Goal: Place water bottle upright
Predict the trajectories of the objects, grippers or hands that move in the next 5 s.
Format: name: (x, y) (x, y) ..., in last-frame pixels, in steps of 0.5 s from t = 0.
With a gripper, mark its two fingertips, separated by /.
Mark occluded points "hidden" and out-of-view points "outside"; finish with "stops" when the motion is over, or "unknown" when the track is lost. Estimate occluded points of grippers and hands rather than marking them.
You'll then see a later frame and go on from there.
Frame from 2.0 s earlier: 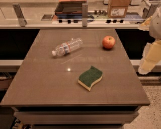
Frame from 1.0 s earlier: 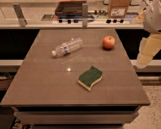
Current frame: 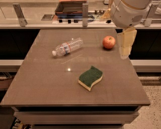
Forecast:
robot gripper with yellow fingers: (124, 58)/(100, 20) (111, 55)/(87, 21) (98, 54)/(77, 22) (95, 51)/(75, 21) (93, 48)/(72, 21) (89, 46)/(69, 21) (84, 48)/(64, 25) (80, 50)/(61, 29) (76, 52)/(58, 33) (75, 54)/(59, 36) (74, 56)/(59, 38)

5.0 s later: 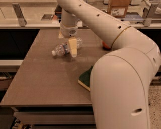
clear plastic water bottle: (68, 47) (68, 47) (68, 47) (67, 46) (67, 46) (68, 45) (69, 44) (71, 41) (72, 38) (70, 36) (69, 36)
robot gripper with yellow fingers: (74, 56)/(59, 38) (70, 54)/(62, 42) (69, 53)/(63, 43) (68, 53)/(62, 44) (68, 53)/(62, 44) (68, 52)/(63, 42) (68, 50)/(64, 40) (71, 47)/(66, 37) (72, 44)/(67, 33) (70, 43)/(65, 31) (68, 43)/(64, 30)

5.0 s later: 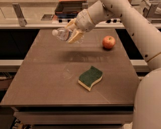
clear plastic water bottle: (69, 36) (66, 36) (64, 36) (64, 36) (64, 35) (64, 34) (64, 33) (63, 33) (63, 34) (62, 35) (62, 38)
robot gripper with yellow fingers: (68, 43)/(64, 30) (64, 43)/(61, 29) (62, 43)/(60, 29) (62, 43)/(60, 29) (60, 41)/(61, 28) (59, 40)/(62, 27) (58, 38)/(62, 26) (57, 38)/(62, 27) (56, 38)/(62, 28) (56, 39)/(62, 29) (56, 41)/(62, 32)

